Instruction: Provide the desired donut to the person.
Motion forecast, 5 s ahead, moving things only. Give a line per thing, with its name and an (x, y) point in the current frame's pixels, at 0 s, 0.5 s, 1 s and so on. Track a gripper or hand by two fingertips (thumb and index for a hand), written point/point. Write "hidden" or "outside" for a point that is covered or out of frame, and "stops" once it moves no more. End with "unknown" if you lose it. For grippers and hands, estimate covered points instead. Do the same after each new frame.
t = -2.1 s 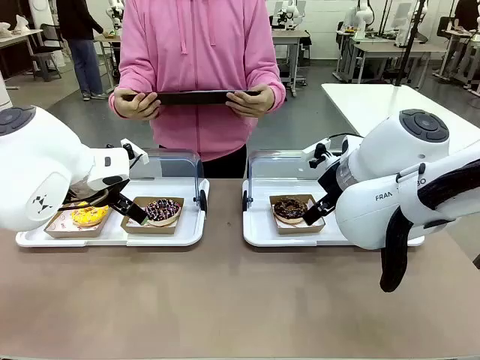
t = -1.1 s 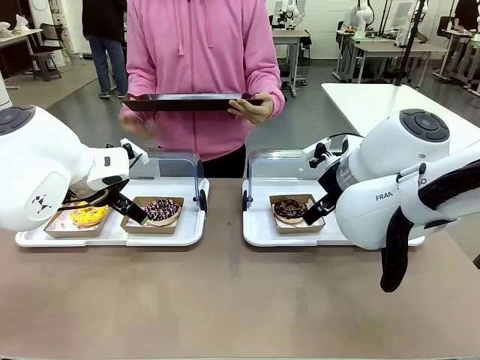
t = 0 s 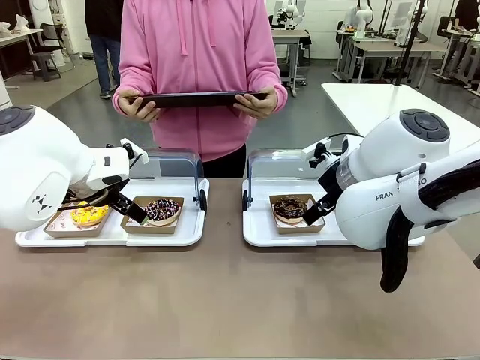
robot's left gripper: (143, 221)/(119, 205) (124, 206)/(103, 192) (49, 187)/(39, 173) (0, 179)/outside outside outside outside stops
robot's right gripper: (332, 204)/(307, 221) (365, 179)/(347, 198) (419, 154)/(412, 175) (431, 144)/(428, 163) (423, 139)/(421, 158) (421, 137)/(421, 157) (436, 141)/(431, 161) (448, 144)/(441, 163) stops

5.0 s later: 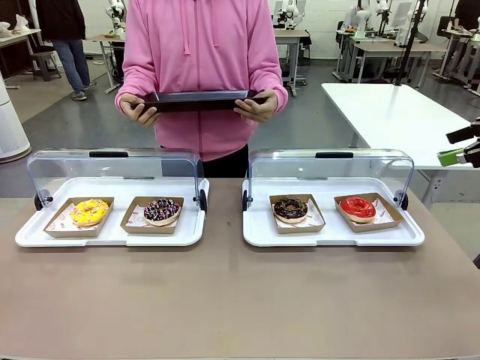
dark brown serving tray: (198, 101) (201, 102) (211, 101) (221, 99) (216, 100) (204, 102) (199, 104) stops
hand on the left: (143, 100)/(143, 104) (144, 101)/(145, 107) (155, 101)/(155, 107) (166, 97)/(167, 102) (160, 96)/(161, 102) (145, 98)/(146, 104) (140, 101)/(140, 108) stops
hand on the right: (254, 96)/(245, 100) (324, 119)/(335, 128) (352, 134)/(374, 145) (353, 140)/(377, 149) (352, 142)/(377, 150) stops
robot's right gripper: (448, 140)/(441, 160) (448, 140)/(441, 160) (448, 140)/(441, 160) (448, 140)/(441, 160) (448, 139)/(440, 160) (419, 153)/(425, 187) (380, 200)/(398, 230) (382, 203)/(401, 233) (386, 200)/(405, 228) (381, 203)/(400, 228) (381, 206)/(399, 231)

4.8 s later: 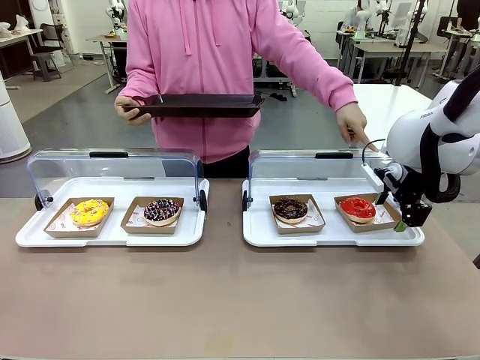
red glazed donut in cardboard box: (367, 211) (367, 211) (367, 211) (365, 210) (372, 208) (397, 201) (433, 174) (432, 166) (431, 158) stops
dark brown serving tray: (198, 106) (198, 106) (198, 106) (199, 106) (199, 105) (198, 105) (196, 105) (196, 106) (195, 107) (202, 119) (211, 133)
hand on the left: (139, 103)/(139, 110) (139, 103)/(139, 110) (140, 103)/(139, 110) (140, 103)/(139, 110) (140, 102)/(139, 109) (140, 102)/(139, 108) (138, 101)/(136, 108) (137, 102)/(135, 110) (136, 103)/(134, 112) (138, 112)/(139, 121) (140, 122)/(145, 132)
hand on the right: (349, 142)/(377, 150) (349, 142)/(377, 150) (349, 142)/(377, 150) (349, 142)/(377, 150) (349, 142)/(377, 150) (348, 141)/(375, 150) (332, 134)/(357, 145) (296, 123)/(310, 132) (259, 112)/(264, 120) (264, 119)/(267, 126) (278, 130)/(283, 137)
robot's right gripper: (380, 205)/(398, 230) (383, 210)/(400, 235) (387, 219)/(391, 225) (383, 223)/(386, 227) (393, 219)/(393, 220) (427, 221)/(428, 221) (473, 188)/(473, 189) (456, 179)/(457, 180) (469, 176)/(469, 176) stops

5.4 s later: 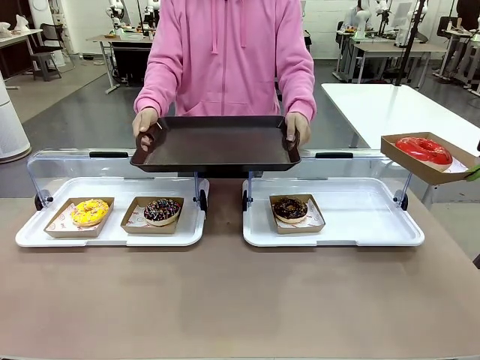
red glazed donut in cardboard box: (431, 157) (431, 157) (428, 153) (344, 104) (270, 96) (246, 119) (250, 131) (257, 134) (258, 135) (254, 128) (248, 119)
dark brown serving tray: (217, 144) (217, 144) (217, 144) (217, 143) (218, 143) (218, 144) (218, 144) (218, 144) (218, 144) (216, 135) (213, 124)
hand on the left: (143, 130)/(149, 141) (143, 131)/(153, 138) (143, 131)/(156, 136) (144, 131)/(157, 135) (145, 131)/(157, 135) (145, 131)/(157, 135) (145, 131)/(157, 135) (145, 131)/(157, 135) (145, 131)/(157, 135) (146, 123)/(158, 127) (146, 112)/(158, 116)
hand on the right: (290, 139)/(296, 146) (290, 140)/(296, 146) (290, 139)/(293, 145) (289, 135)/(290, 143) (289, 134)/(289, 143) (289, 134)/(289, 142) (289, 134)/(289, 142) (289, 135)/(291, 142) (289, 135)/(291, 142) (283, 129)/(285, 136) (274, 121)/(277, 127)
robot's right gripper: (468, 177)/(468, 178) (468, 177)/(468, 178) (467, 176)/(468, 176) (386, 114)/(386, 115) (282, 103)/(282, 104) (253, 134)/(254, 135) (265, 142)/(265, 142) (268, 125)/(271, 145) (268, 122)/(272, 143) (271, 120)/(278, 144) (271, 120)/(277, 143)

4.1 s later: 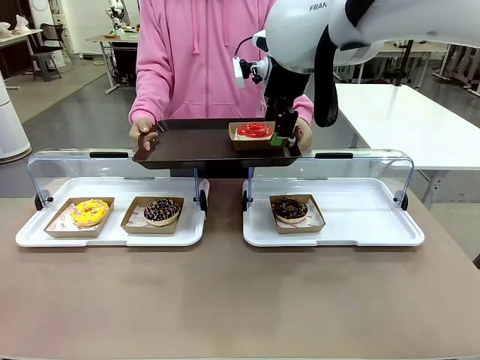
red glazed donut in cardboard box: (258, 135) (252, 126) (247, 117) (243, 111) (242, 110) (241, 110) (241, 110) (243, 110) (245, 110) (248, 109) (253, 110)
dark brown serving tray: (218, 144) (215, 133) (212, 122) (211, 115) (210, 113) (209, 113) (209, 113) (211, 112) (213, 113) (216, 113) (223, 113)
hand on the left: (145, 131)/(157, 135) (146, 121)/(158, 125) (146, 110)/(158, 114) (144, 101)/(151, 108) (143, 100)/(147, 108) (143, 102)/(147, 109) (143, 101)/(147, 109) (145, 101)/(148, 108) (147, 101)/(150, 108) (150, 102)/(152, 108) (162, 107)/(167, 112)
hand on the right: (289, 135)/(291, 142) (281, 127)/(283, 134) (273, 119)/(276, 126) (268, 115)/(272, 122) (267, 115)/(271, 122) (265, 117)/(270, 124) (264, 119)/(271, 125) (266, 119)/(273, 125) (268, 119)/(275, 125) (271, 117)/(278, 125) (277, 115)/(283, 125)
robot's right gripper: (269, 121)/(274, 143) (272, 120)/(278, 143) (271, 120)/(277, 143) (271, 120)/(277, 143) (271, 120)/(277, 143) (271, 120)/(277, 143) (280, 118)/(285, 139) (389, 122)/(397, 136) (432, 144)/(427, 158) (456, 140)/(442, 154) (459, 135)/(441, 148)

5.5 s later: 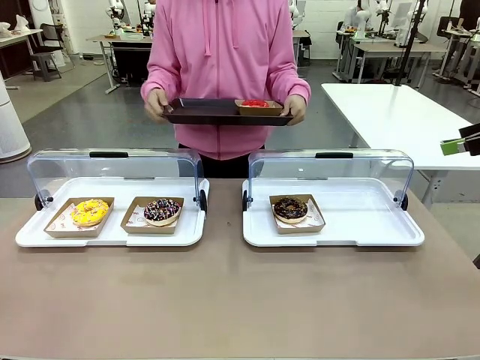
hand on the left: (166, 103)/(162, 112) (162, 127)/(153, 148) (159, 127)/(152, 148) stops
robot's left gripper: outside outside outside outside (19, 188)/(21, 160) (92, 218)/(111, 187) (112, 228)/(128, 200) (117, 238)/(129, 211) (119, 238)/(129, 212) (127, 232)/(130, 227) (130, 232)/(132, 226)

